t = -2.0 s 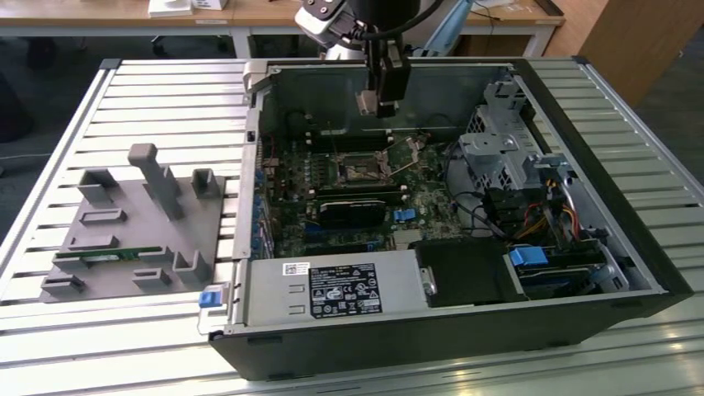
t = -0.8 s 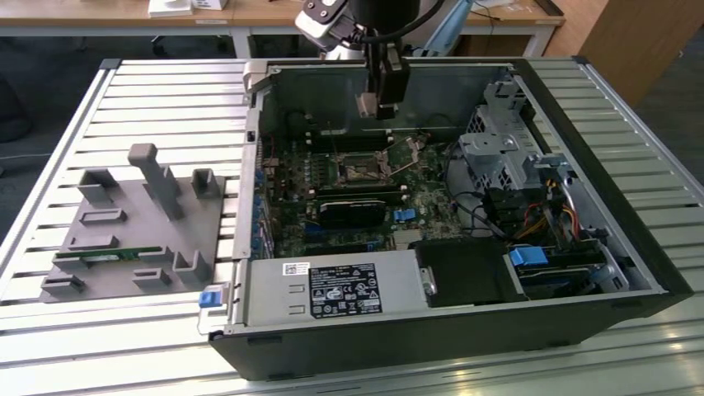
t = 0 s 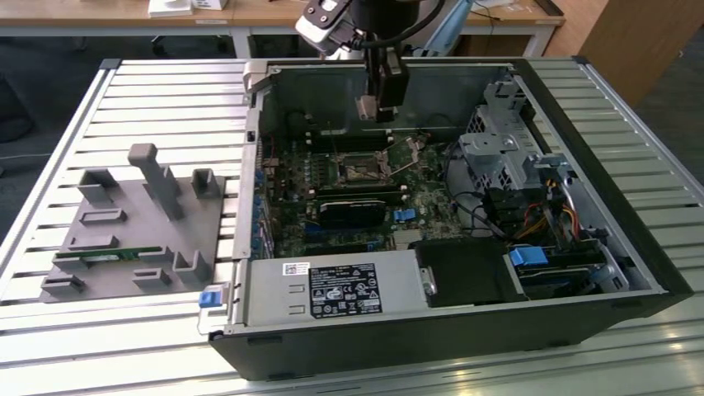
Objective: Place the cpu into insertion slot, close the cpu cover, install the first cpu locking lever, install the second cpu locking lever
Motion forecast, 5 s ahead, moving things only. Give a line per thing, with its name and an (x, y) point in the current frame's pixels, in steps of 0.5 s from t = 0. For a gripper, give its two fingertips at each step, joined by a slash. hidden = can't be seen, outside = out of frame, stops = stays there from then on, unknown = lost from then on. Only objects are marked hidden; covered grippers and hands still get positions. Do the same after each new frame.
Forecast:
cpu chip: (375, 108) (375, 110) (374, 112) (374, 116) (373, 120) (373, 121) (373, 123) stops
gripper: (383, 132)/(376, 110) (383, 134)/(376, 112) (382, 136)/(375, 114) (381, 140)/(374, 118) (380, 143)/(374, 121) (380, 145)/(373, 123) (379, 145)/(373, 123) (378, 149)/(372, 127) stops

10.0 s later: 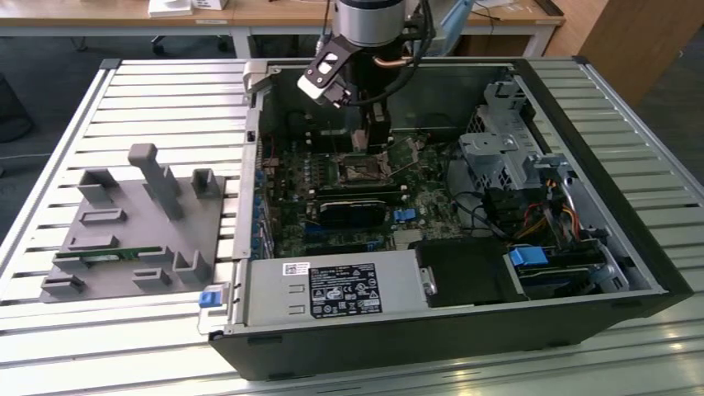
cpu chip: (370, 140) (369, 142) (369, 145) (367, 147) (367, 149) (366, 151) (366, 153) (365, 155) stops
gripper: (373, 162)/(368, 142) (372, 165)/(368, 145) (372, 167)/(367, 147) (372, 169)/(366, 149) (371, 171)/(366, 151) (370, 173)/(365, 153) (368, 176)/(363, 156) (367, 178)/(362, 159) stops

